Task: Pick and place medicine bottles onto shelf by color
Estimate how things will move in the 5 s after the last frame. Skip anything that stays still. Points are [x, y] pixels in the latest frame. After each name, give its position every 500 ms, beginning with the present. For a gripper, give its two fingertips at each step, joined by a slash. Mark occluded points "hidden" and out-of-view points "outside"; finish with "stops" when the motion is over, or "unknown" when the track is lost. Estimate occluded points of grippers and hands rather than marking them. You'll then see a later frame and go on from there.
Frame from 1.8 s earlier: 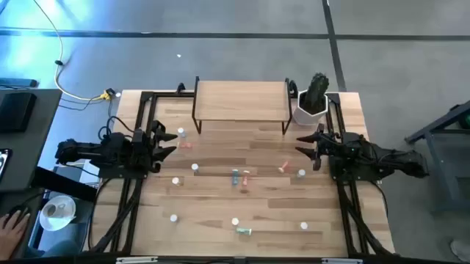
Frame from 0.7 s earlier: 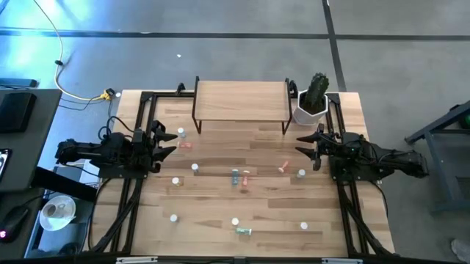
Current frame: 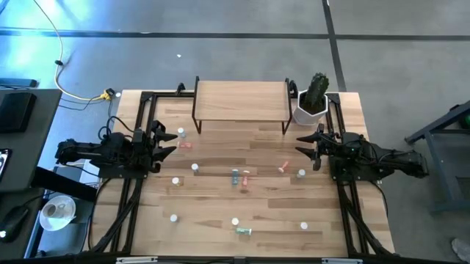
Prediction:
robot's right gripper: [295, 147]/[296, 140] [295, 147]/[296, 140] [295, 147]/[296, 140] [295, 147]/[296, 140] [295, 147]/[296, 140] [295, 147]/[296, 140] [295, 147]/[296, 140] [295, 147]/[296, 140] [295, 147]/[296, 140] [298, 141]/[299, 134] [298, 138]/[298, 129]

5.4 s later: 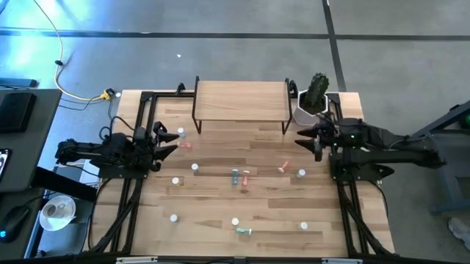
robot's right gripper: [294, 142]/[296, 135] [296, 160]/[299, 156] [298, 171]/[303, 167] [300, 172]/[306, 169] [299, 174]/[306, 170] [299, 175]/[305, 171] [298, 177]/[302, 175] [282, 167]/[286, 164] [272, 124]/[276, 121] [278, 79]/[282, 77] [274, 83]/[278, 81]

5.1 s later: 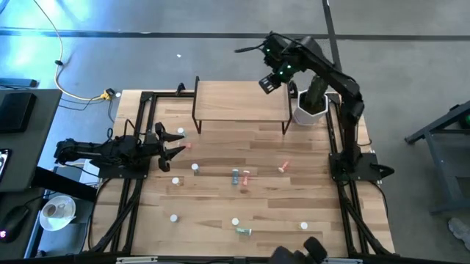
robot's right gripper: [272, 86]/[276, 83] [271, 88]/[274, 85] [273, 86]/[276, 83] [279, 93]/[282, 90] [277, 90]/[281, 87] [276, 91]/[280, 87] stops

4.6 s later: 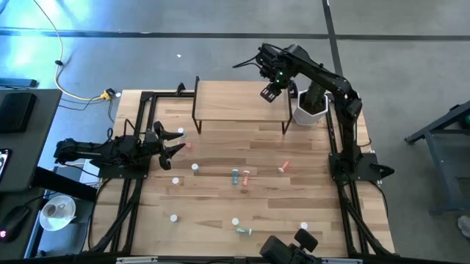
robot's left gripper: [184, 135]/[186, 144] [184, 135]/[186, 144] [184, 135]/[186, 144] [184, 135]/[186, 144] [180, 132]/[182, 141] [180, 134]/[181, 143] [182, 162]/[181, 170] [176, 173]/[176, 181] [174, 176]/[175, 185] stops
robot's right gripper: [275, 94]/[278, 90] [274, 94]/[278, 90] [274, 94]/[278, 90] [272, 94]/[278, 88] [270, 81]/[276, 74] [269, 85]/[274, 77] stops

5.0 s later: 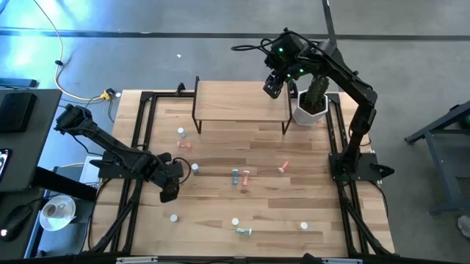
yellow medicine bottle with white cap: hidden hidden [187, 176] [189, 125] [194, 78] hidden hidden hidden hidden hidden [210, 89]
robot's left gripper: [176, 178]/[177, 184] [177, 179]/[177, 184] [189, 173]/[189, 179] [200, 121]/[201, 127] [194, 76]/[196, 81] [205, 73]/[207, 78] [208, 87]/[210, 91] [209, 87]/[211, 92] [208, 87]/[211, 93] [207, 85]/[210, 91] [205, 81]/[208, 88]

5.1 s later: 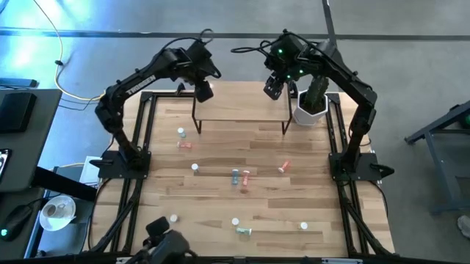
red medicine bottle with white cap: [283, 167] [283, 167] [283, 167] [283, 167] [283, 167] [283, 167] hidden hidden hidden hidden [250, 149]
robot's left gripper: [203, 79]/[206, 86] [191, 79]/[195, 86] [194, 102]/[197, 108] [195, 121]/[198, 128] [196, 135]/[199, 142] stops
robot's right gripper: [266, 85]/[272, 77] [268, 102]/[272, 93] [267, 125]/[271, 116] [269, 144]/[273, 136] [272, 158]/[278, 151] [288, 167]/[288, 158] [288, 167]/[285, 158] [287, 169]/[285, 161] [287, 169]/[286, 162] [281, 168]/[281, 165] [257, 157]/[258, 153]

